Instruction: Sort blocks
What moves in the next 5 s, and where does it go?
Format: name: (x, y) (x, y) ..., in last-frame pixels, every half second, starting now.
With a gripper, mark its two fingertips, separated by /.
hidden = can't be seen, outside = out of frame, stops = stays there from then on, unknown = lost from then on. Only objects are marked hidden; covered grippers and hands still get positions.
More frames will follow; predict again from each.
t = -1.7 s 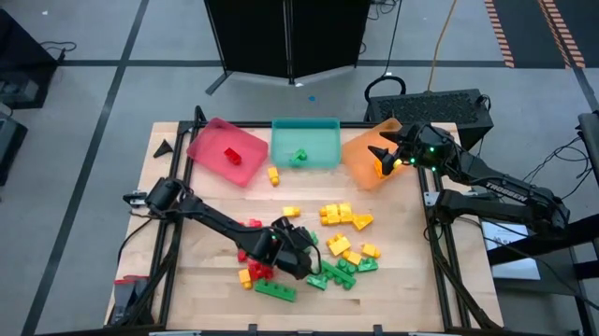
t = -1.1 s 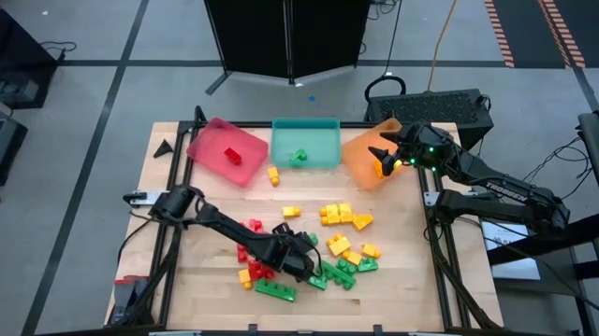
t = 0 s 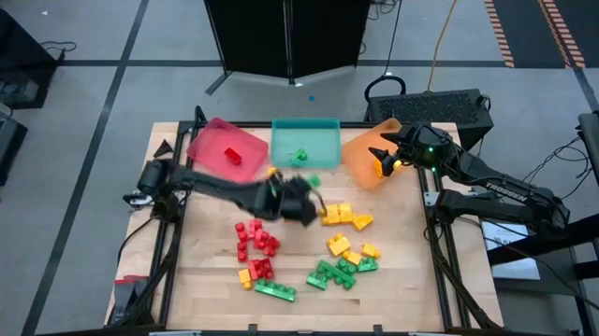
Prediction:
long green block: (305, 185) (295, 161) (285, 137) (285, 144) stops
robot's left gripper: (301, 185)/(308, 193) (287, 131)/(295, 136) (286, 131)/(294, 134) (283, 136)/(292, 139) (294, 139)/(306, 148) (270, 197)/(277, 212) (239, 221)/(237, 240) (240, 223)/(231, 239) (245, 222)/(235, 237) (245, 228)/(236, 238) (245, 230)/(240, 236)

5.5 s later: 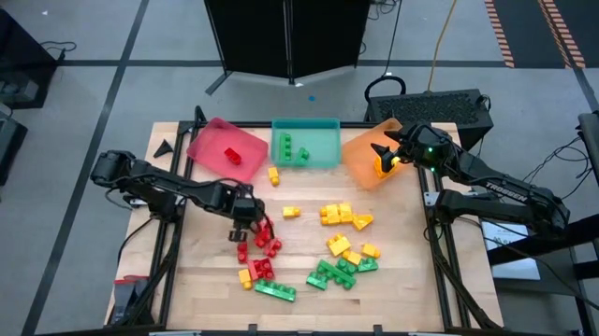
robot's left gripper: (253, 211)/(252, 220) (243, 153)/(250, 157) (219, 140)/(227, 141) (213, 143)/(220, 143) (218, 143)/(232, 145) (259, 164)/(267, 174) (263, 199)/(272, 211) (261, 215)/(270, 227) (262, 215)/(272, 226) (262, 219)/(268, 225) (266, 207)/(273, 213)

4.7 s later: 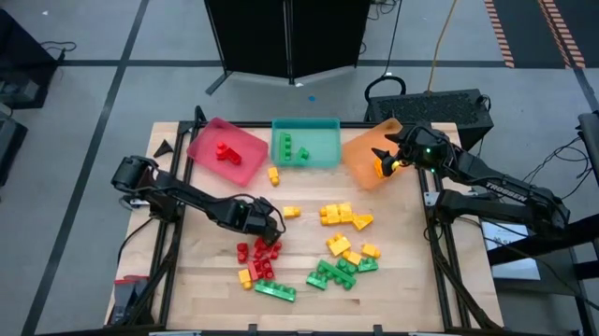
robot's left gripper: (265, 220)/(271, 226) (266, 183)/(274, 188) (245, 138)/(254, 141) (246, 139)/(256, 141) (267, 148)/(276, 153) (280, 202)/(284, 214) (262, 230)/(271, 239) (254, 234)/(263, 242) (257, 239)/(266, 248) (259, 247)/(266, 253) (252, 230)/(257, 233)

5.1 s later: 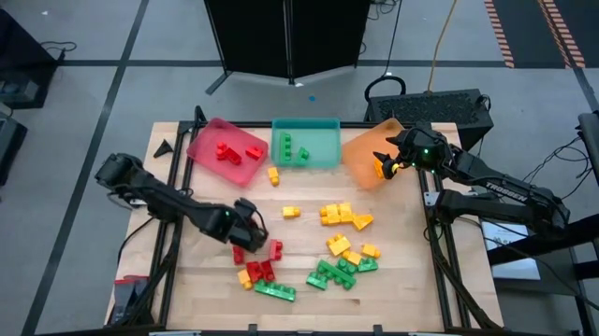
robot's left gripper: (251, 222)/(255, 224) (242, 179)/(242, 179) (267, 189)/(269, 196) (261, 184)/(262, 197) (259, 184)/(258, 198) (262, 181)/(262, 195) (259, 177)/(258, 195) (256, 180)/(254, 198) (252, 187)/(252, 197) (260, 190)/(261, 196) (257, 138)/(262, 144)

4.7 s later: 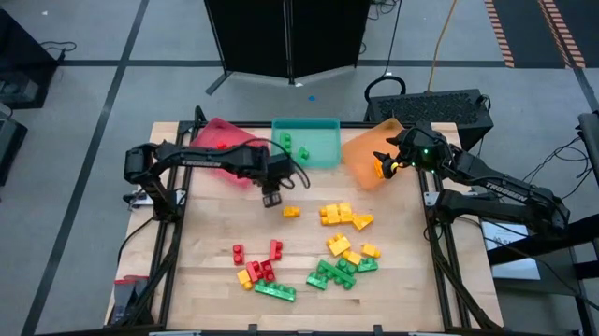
red block: (276, 250) (276, 250) (276, 250) (276, 250) (276, 250) (276, 250) (276, 250) (276, 250) (276, 250) (276, 250) (284, 234)
robot's left gripper: (273, 179)/(275, 186) (234, 125)/(241, 129) (220, 126)/(227, 128) (220, 126)/(226, 128) (232, 128)/(245, 135) (277, 184)/(278, 201) (286, 229)/(277, 245) (283, 237)/(269, 249) (285, 241)/(270, 251) (282, 245)/(270, 252) (287, 234)/(283, 240)

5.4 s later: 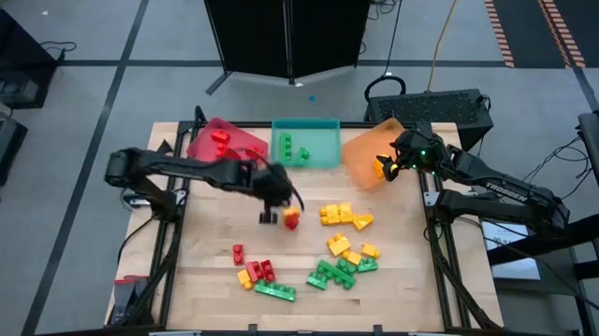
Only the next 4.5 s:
red block: (291, 220) (290, 221) (290, 221) (289, 221) (286, 222) (284, 222) (283, 222) (284, 223) (284, 223) (267, 200)
robot's left gripper: (287, 197)/(287, 201) (293, 190)/(293, 193) (298, 219)/(294, 235) (295, 216)/(297, 232) (292, 209)/(296, 225) (269, 222)/(282, 232) (272, 224)/(287, 230) (275, 229)/(289, 234) (277, 229)/(287, 232) (275, 220)/(282, 221)

